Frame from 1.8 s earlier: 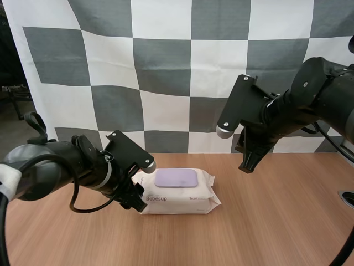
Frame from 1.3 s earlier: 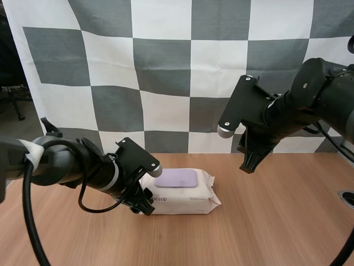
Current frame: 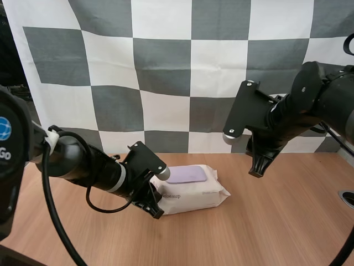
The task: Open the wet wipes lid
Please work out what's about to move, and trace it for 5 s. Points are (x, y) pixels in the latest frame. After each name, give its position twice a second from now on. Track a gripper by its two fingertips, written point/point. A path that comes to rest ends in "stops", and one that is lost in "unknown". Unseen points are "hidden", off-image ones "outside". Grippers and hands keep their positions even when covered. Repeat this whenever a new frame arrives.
left gripper: (151, 173)/(157, 182) (154, 177)/(160, 186) stops
right gripper: (228, 141)/(240, 111) (222, 177)/(223, 143) (204, 177)/(213, 145) (196, 188)/(196, 158) (192, 192)/(188, 165) (189, 190)/(186, 165) (184, 189)/(184, 164) (181, 188)/(181, 163) (184, 188)/(183, 169) (184, 187)/(183, 170) (181, 182)/(181, 166)

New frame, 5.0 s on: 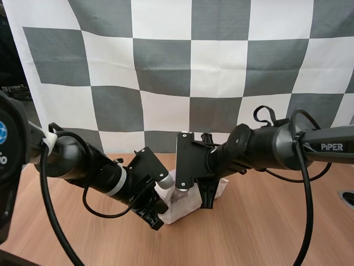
wet wipes pack: (188, 192) (186, 191) (183, 196) (181, 197) (180, 197) (180, 197) (180, 197) (181, 197) (181, 197) (181, 196) (180, 193)
purple flip lid: (185, 174) (184, 172) (180, 176) (178, 177) stops
left gripper: (154, 179)/(160, 188) (154, 179)/(160, 188) (154, 185)/(160, 194) (154, 188)/(160, 197) (154, 188)/(159, 197) (154, 188)/(159, 197) (154, 188)/(159, 197) (154, 188)/(159, 197) (154, 188)/(159, 197) (152, 186)/(158, 195) (149, 182)/(155, 191)
right gripper: (181, 182)/(181, 166) (179, 179)/(180, 163) (178, 172)/(180, 154) (182, 179)/(182, 160) (191, 196)/(185, 175) (186, 192)/(181, 170) (181, 187)/(177, 165) (176, 178)/(174, 156) (171, 170)/(171, 147) (171, 168)/(172, 145) (181, 175)/(180, 153)

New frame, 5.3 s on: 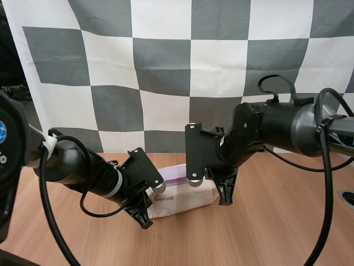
wet wipes pack: (180, 191) (181, 192) (181, 192) (183, 191) (183, 191) (183, 191) (183, 191) (181, 188) (175, 185) stops
purple flip lid: (176, 174) (177, 175) (177, 175) (178, 172) (177, 167) (176, 162) (175, 157) stops
left gripper: (147, 179)/(153, 188) (147, 180)/(153, 188) (147, 179)/(153, 188) (148, 178)/(154, 187) (148, 179)/(154, 188) (149, 179)/(155, 188) (149, 180)/(155, 188) (145, 173)/(155, 187) (118, 123)/(144, 149) (94, 123)/(127, 139) (69, 123)/(109, 129)
right gripper: (187, 180)/(185, 157) (178, 178)/(179, 160) (176, 177)/(178, 160) (175, 180)/(176, 163) (170, 174)/(172, 158) (166, 168)/(168, 154) (161, 162)/(164, 149) (162, 160)/(165, 145) (166, 124)/(175, 100) (214, 115)/(241, 95) (262, 106)/(306, 91)

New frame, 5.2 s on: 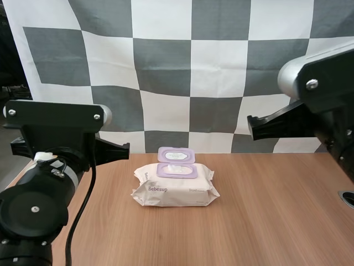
left gripper: (60, 123)/(102, 125) (62, 162)/(102, 155) (75, 160)/(114, 164) (75, 163)/(116, 169) (75, 167)/(117, 173) (78, 168)/(118, 180) (83, 164)/(120, 188) (89, 160)/(122, 197) (83, 177)/(122, 195) (70, 188)/(112, 187) (73, 188)/(115, 186)
right gripper: (281, 103)/(332, 89) (269, 135)/(315, 130) (240, 190)/(285, 176) (245, 184)/(291, 175) (251, 178)/(298, 175) (256, 172)/(304, 174) (261, 168)/(308, 174) (267, 163)/(313, 175) (262, 180)/(309, 183) (261, 185)/(308, 188) (261, 185)/(308, 188)

